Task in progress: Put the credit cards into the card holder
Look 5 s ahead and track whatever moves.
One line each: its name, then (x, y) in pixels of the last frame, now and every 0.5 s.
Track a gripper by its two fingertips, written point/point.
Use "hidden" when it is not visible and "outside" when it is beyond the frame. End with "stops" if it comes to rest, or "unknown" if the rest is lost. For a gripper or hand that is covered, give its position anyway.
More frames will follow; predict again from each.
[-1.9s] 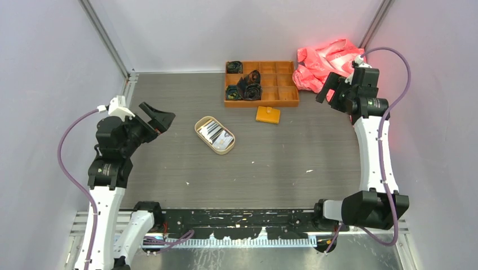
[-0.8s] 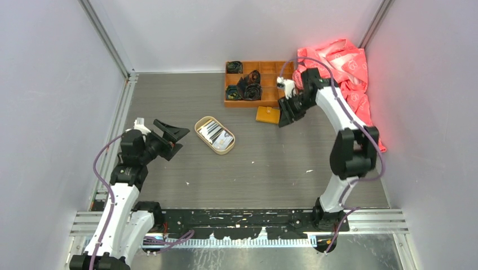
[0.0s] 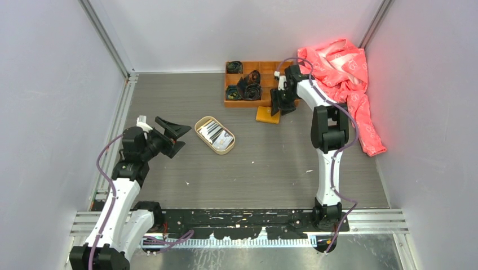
orange card holder: (267, 115) (267, 116) (266, 137) (265, 158) (265, 167) (264, 169) (258, 180) stops
robot's left gripper: (185, 142)/(190, 127) (185, 141)/(189, 126) (199, 141)/(205, 132) (224, 152)/(234, 152) (224, 162)/(234, 162) (221, 174)/(228, 173) (221, 180)/(228, 180) (226, 180)/(234, 184) (236, 183)/(241, 183) (239, 183)/(243, 183) (239, 180)/(244, 181)
robot's right gripper: (272, 115)/(282, 114) (274, 117)/(278, 117) (278, 134)/(278, 134) (272, 157)/(279, 155) (275, 170)/(274, 154) (272, 173)/(272, 157) (265, 181)/(265, 171) (273, 188)/(264, 169) (260, 182)/(252, 173) stops

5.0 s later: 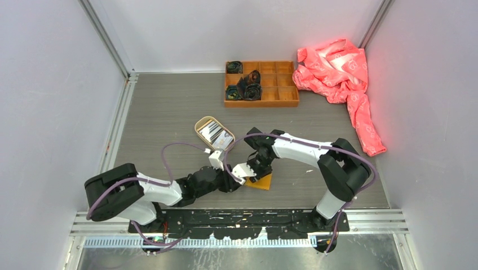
orange card holder: (258, 179) (261, 178) (261, 178) (261, 173) (259, 167) (256, 167) (258, 172) (260, 179) (261, 179) (261, 176) (259, 171)
robot's left gripper: (239, 180)/(244, 181) (235, 180)/(240, 181) (238, 183)/(242, 184) (242, 182)/(247, 182) (238, 177)/(248, 177) (229, 172)/(245, 170) (225, 170)/(239, 169) (233, 181)/(245, 183) (244, 184)/(260, 196) (253, 175)/(270, 188) (258, 179)/(259, 180)
robot's right gripper: (258, 178)/(255, 174) (263, 177)/(257, 167) (262, 175)/(261, 173) (261, 167)/(261, 167) (258, 154)/(258, 154) (255, 155)/(255, 155) (261, 168)/(261, 168) (265, 175)/(265, 174) stops

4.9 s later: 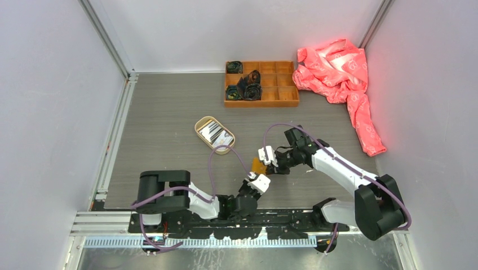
robot's left gripper: (258, 179)/(260, 180) (248, 176)/(249, 177) (246, 177)/(246, 177) (244, 178)/(245, 178) (243, 180)/(243, 180) (244, 179)/(244, 179) (240, 179)/(241, 179) (242, 181)/(242, 180) (248, 179)/(248, 179) stops
robot's right gripper: (266, 173)/(266, 171) (268, 172)/(268, 170) (272, 170)/(271, 160) (266, 173)/(266, 165) (264, 164)/(264, 153) (259, 176)/(258, 172) (271, 174)/(271, 174) (276, 177)/(276, 176) (270, 174)/(269, 168) (271, 181)/(271, 179) (270, 174)/(270, 172)

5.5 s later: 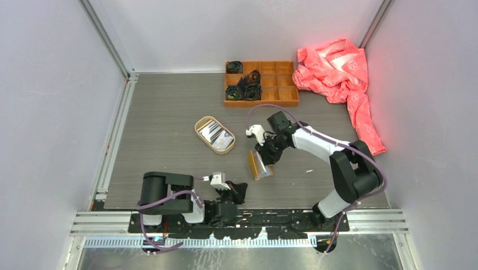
robot's left gripper: (246, 183)/(247, 183) (246, 181)/(247, 181) (248, 172)/(269, 173) (242, 172)/(264, 176) (244, 167)/(264, 172) (253, 167)/(254, 167) (247, 168)/(248, 168) stops
robot's right gripper: (264, 164)/(265, 162) (263, 167)/(265, 164) (262, 167)/(265, 164) (260, 168)/(262, 167) (258, 168)/(259, 168) (258, 168)/(259, 168) (265, 160)/(267, 159) (264, 160)/(267, 159) (262, 154)/(265, 153) (263, 161)/(267, 161) (262, 161)/(266, 161)

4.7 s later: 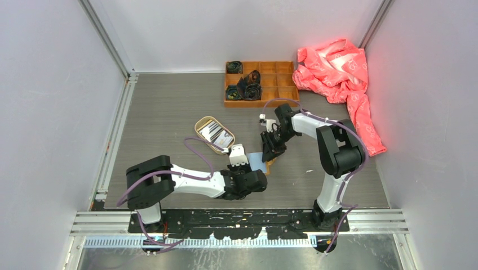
robot's left gripper: (247, 167)/(248, 167) (249, 168)/(250, 168) (250, 168)/(250, 168) (252, 168)/(252, 168) (252, 168)/(253, 168) (243, 171)/(245, 171) (235, 173)/(245, 170) (231, 174)/(241, 175) (206, 161)/(220, 165) (207, 128)/(222, 133) (214, 134)/(226, 143)
robot's right gripper: (263, 161)/(267, 160) (262, 161)/(265, 161) (261, 160)/(265, 160) (260, 160)/(264, 161) (255, 159)/(258, 160) (262, 158)/(262, 158) (263, 158)/(264, 157) (262, 148)/(267, 144) (259, 149)/(264, 143) (253, 146)/(260, 131) (256, 145)/(263, 132)

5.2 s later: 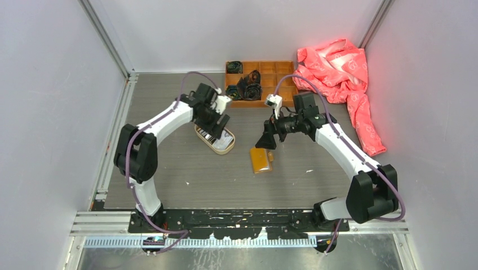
robot's left gripper: (208, 130)/(220, 138) (193, 110)/(203, 113) (201, 121)/(205, 122) (198, 130)/(198, 130) (195, 140)/(197, 139) (191, 128)/(207, 127) (197, 137)/(208, 134) (198, 139)/(211, 138) (200, 142)/(215, 139) (206, 143)/(220, 139) (214, 144)/(225, 140)

